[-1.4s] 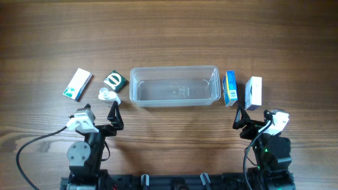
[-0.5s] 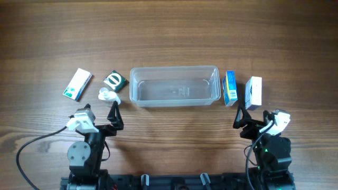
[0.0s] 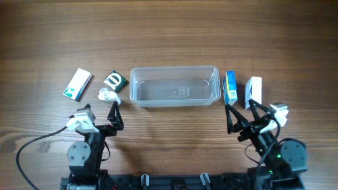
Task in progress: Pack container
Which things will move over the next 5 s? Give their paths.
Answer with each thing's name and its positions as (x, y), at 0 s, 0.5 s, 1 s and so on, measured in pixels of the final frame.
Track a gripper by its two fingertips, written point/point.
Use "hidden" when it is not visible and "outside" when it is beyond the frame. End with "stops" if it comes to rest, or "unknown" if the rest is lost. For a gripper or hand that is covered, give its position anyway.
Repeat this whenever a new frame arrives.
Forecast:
blue medicine box: (230, 88) (230, 88) (230, 88) (230, 88) (222, 87) (215, 87) (208, 86) stops
white medicine box: (253, 93) (253, 93) (253, 93) (253, 93) (253, 93) (253, 93) (253, 93) (253, 93) (253, 93) (253, 94) (246, 88)
robot's right gripper: (228, 106)/(249, 101) (221, 76)/(247, 78) (227, 86)/(245, 89) (227, 86)/(241, 89) (231, 92)/(235, 93) (228, 75)/(233, 76) (207, 87)/(212, 88) (201, 89)/(218, 90) (249, 73)/(280, 83) (245, 95)/(259, 99) (253, 86)/(260, 88)

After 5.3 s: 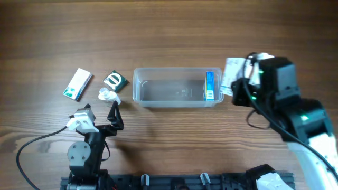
white medicine box: (236, 78) hidden hidden hidden (198, 87) stops
robot's left gripper: (89, 105)/(115, 102) (89, 105)/(115, 102) (89, 105)/(115, 102) (89, 105)/(115, 102) (89, 105)/(115, 102) (90, 105)/(115, 103) (82, 106)/(110, 104) (44, 63)/(76, 51) (49, 80)/(76, 70) (64, 80)/(87, 79) (72, 85)/(87, 83)
robot's right gripper: (231, 85)/(238, 86) (196, 87)/(201, 87) (195, 94)/(207, 95) (196, 84)/(213, 85) (267, 72)/(294, 85) (303, 142)/outside (291, 150)/(326, 156) (285, 158)/(320, 165) stops

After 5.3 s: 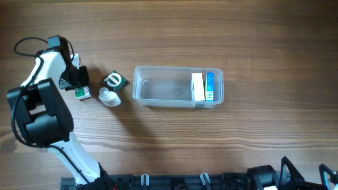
Panadol box: (81, 84) (68, 71) hidden (82, 96) (82, 95) (81, 92) (82, 84) (90, 81) (90, 81) (87, 80) (98, 62)
robot's left gripper: (79, 88)/(88, 86) (65, 72)/(75, 69) (135, 68)/(145, 72) (66, 67)/(92, 63) (69, 98)/(88, 91) (75, 97)/(93, 92) (77, 89)/(95, 81) (76, 82)/(97, 72) (73, 71)/(96, 71) (86, 79)/(92, 79) (91, 55)/(98, 55)

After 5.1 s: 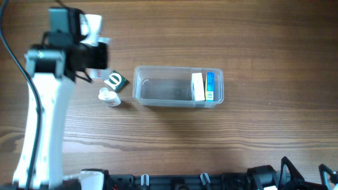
Panadol box: (100, 59) (141, 74) (171, 84) stops
robot's left gripper: (102, 53)/(108, 54) (166, 73)/(169, 76) (176, 80)/(178, 84) (178, 87)/(180, 92) (173, 82)/(176, 83) (168, 85)/(173, 86) (162, 87)/(172, 89) (90, 70)/(120, 65) (104, 78)/(124, 71) (111, 89)/(127, 77) (114, 84)/(126, 78)

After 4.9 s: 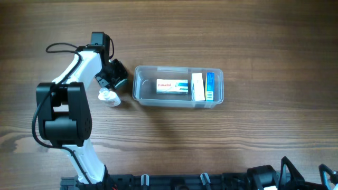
small green box: (116, 79) hidden hidden hidden hidden (152, 85) stops
small white bottle: (110, 98) (110, 98) (110, 98) (110, 98) hidden (110, 98) (110, 98) (110, 98) (109, 99) (108, 101) (131, 73)
robot's left gripper: (114, 85)/(126, 77) (105, 58)/(122, 55) (158, 68)/(174, 75) (171, 85)/(184, 95) (144, 74)/(157, 84) (142, 71)/(154, 84) (146, 80)/(158, 88) (95, 86)/(119, 83) (95, 95)/(114, 91) (105, 96)/(107, 95) (120, 72)/(124, 72)

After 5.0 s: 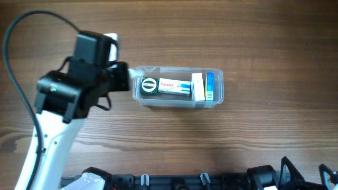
small white bottle: (131, 73) (185, 90) (185, 91) (187, 90) stops
robot's left gripper: (120, 72)/(124, 72) (182, 85)/(186, 85) (180, 88)/(184, 88) (179, 86)/(183, 86) (185, 82)/(191, 83) (168, 81)/(192, 84) (65, 109)/(105, 104) (68, 112)/(102, 105) (99, 109)/(129, 108) (92, 106)/(119, 105) (102, 113)/(126, 113)

